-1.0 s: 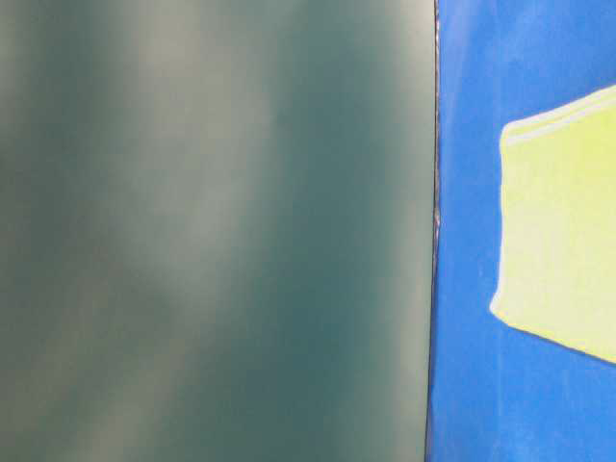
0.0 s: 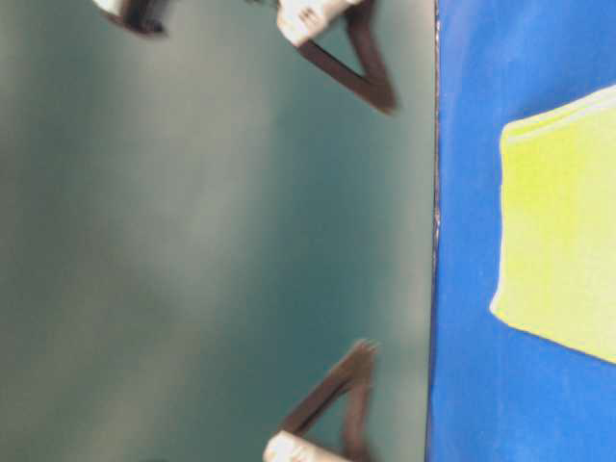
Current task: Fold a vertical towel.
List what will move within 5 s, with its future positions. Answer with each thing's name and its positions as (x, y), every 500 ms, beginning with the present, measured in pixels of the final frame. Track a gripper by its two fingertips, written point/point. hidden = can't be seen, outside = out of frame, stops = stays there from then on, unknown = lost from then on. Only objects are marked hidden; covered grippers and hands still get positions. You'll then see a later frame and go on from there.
yellow towel: (566, 225) (566, 225) (565, 225) (562, 225) (545, 216) (531, 209) (508, 203) (522, 198) (551, 196) (566, 195) (572, 195)
left gripper: (373, 346)/(362, 341) (469, 315)/(458, 310) (519, 300)/(510, 296) (505, 303)/(497, 299) (469, 298)/(462, 293) (441, 293)/(434, 289) (404, 292)/(396, 288) (445, 299)/(436, 293) (527, 315)/(517, 307) (580, 314)/(567, 305) (610, 343)/(599, 318)
right gripper: (396, 109)/(390, 114) (477, 134)/(471, 140) (521, 147)/(515, 153) (510, 146)/(505, 152) (475, 145)/(469, 150) (443, 141)/(438, 147) (394, 130)/(388, 136) (423, 108)/(416, 114) (499, 89)/(487, 97) (548, 89)/(526, 99) (596, 61)/(586, 77)

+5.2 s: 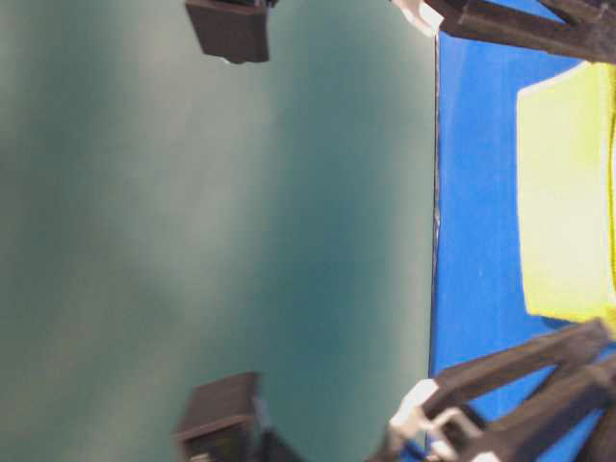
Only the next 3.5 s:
left gripper: (614, 362)/(606, 327) (387, 420)/(368, 380) outside outside outside outside outside outside
right gripper: (614, 42)/(614, 62) (387, 21)/(368, 58) outside outside outside outside outside outside

